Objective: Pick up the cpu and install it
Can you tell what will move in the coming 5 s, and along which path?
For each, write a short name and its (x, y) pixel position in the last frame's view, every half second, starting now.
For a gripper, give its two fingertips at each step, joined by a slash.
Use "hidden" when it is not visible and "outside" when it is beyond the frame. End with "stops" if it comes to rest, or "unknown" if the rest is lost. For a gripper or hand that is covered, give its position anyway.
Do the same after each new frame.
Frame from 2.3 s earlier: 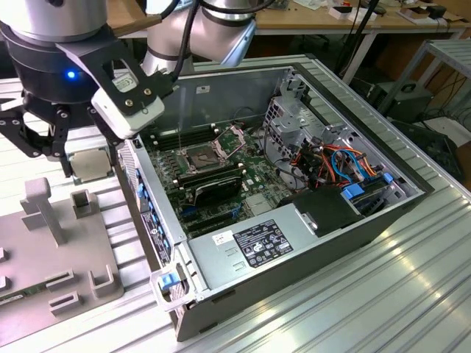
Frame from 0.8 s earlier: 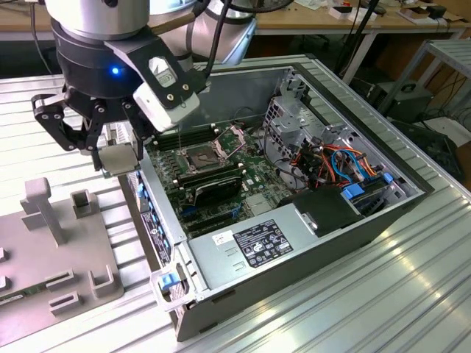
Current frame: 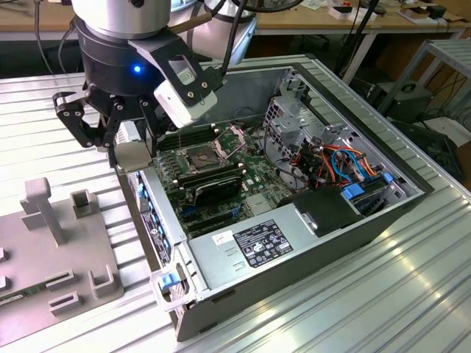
square silver CPU chip: (132, 157) (135, 156) (138, 155) (142, 154) (146, 153) (150, 152) (154, 151) (156, 151) (159, 150) (163, 149) (167, 148)
gripper: (150, 152)/(115, 159) (153, 151)/(119, 158) (153, 151)/(119, 158) (154, 151)/(120, 158) (160, 149)/(127, 157) (165, 148)/(132, 156) (169, 148)/(136, 155) (171, 147)/(139, 154) (173, 147)/(141, 154) (176, 146)/(145, 153) (180, 145)/(149, 152)

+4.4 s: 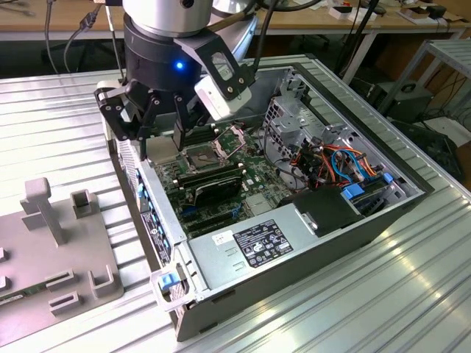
square silver CPU chip: (162, 149) (166, 148) (171, 147) (176, 146) (183, 145) (189, 144) (194, 143) (200, 142) (206, 140) (211, 139) (226, 137)
gripper: (176, 146)/(144, 153) (180, 145)/(148, 152) (184, 144)/(153, 151) (189, 143)/(158, 150) (195, 142)/(165, 148) (201, 141)/(171, 147) (206, 140)/(177, 146) (212, 139)/(183, 145) (217, 137)/(189, 143) (223, 136)/(195, 142) (241, 132)/(215, 138)

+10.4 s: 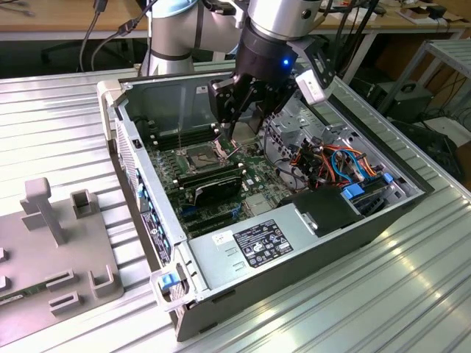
square silver CPU chip: (244, 132) (241, 130) (239, 127) (237, 124) (236, 122) (234, 119) (231, 117) stops
gripper: (251, 130)/(228, 135) (249, 128)/(226, 133) (247, 125)/(224, 130) (246, 123)/(222, 128) (244, 120)/(221, 125) (242, 118)/(219, 122) (239, 115)/(217, 119) stops

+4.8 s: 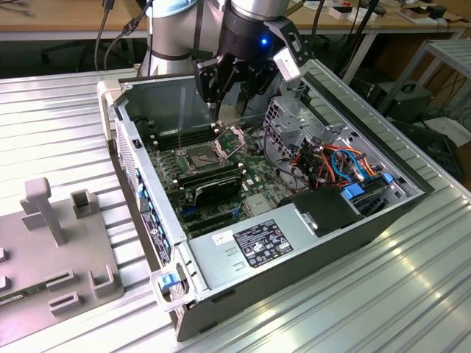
square silver CPU chip: (229, 115) (229, 115) (229, 115) (229, 116) (228, 118) (227, 121) (226, 124) (226, 126) (225, 130) (224, 132) (223, 134)
gripper: (237, 112)/(214, 116) (237, 112)/(214, 116) (237, 112)/(214, 116) (237, 113)/(214, 117) (236, 115)/(214, 119) (235, 118)/(213, 122) (234, 121)/(212, 126) (234, 124)/(212, 128) (233, 127)/(211, 131) (232, 130)/(211, 134) (232, 132)/(210, 136)

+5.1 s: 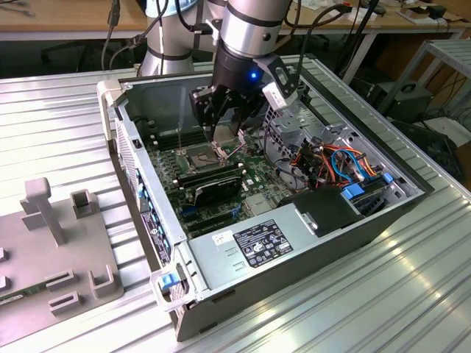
square silver CPU chip: (223, 135) (222, 137) (222, 139) (221, 140) (219, 140) (216, 140) (216, 141) stops
gripper: (231, 132)/(210, 137) (230, 136)/(209, 141) (230, 139)/(209, 143) (229, 139)/(208, 144) (227, 138)/(206, 143) (225, 138)/(204, 143) stops

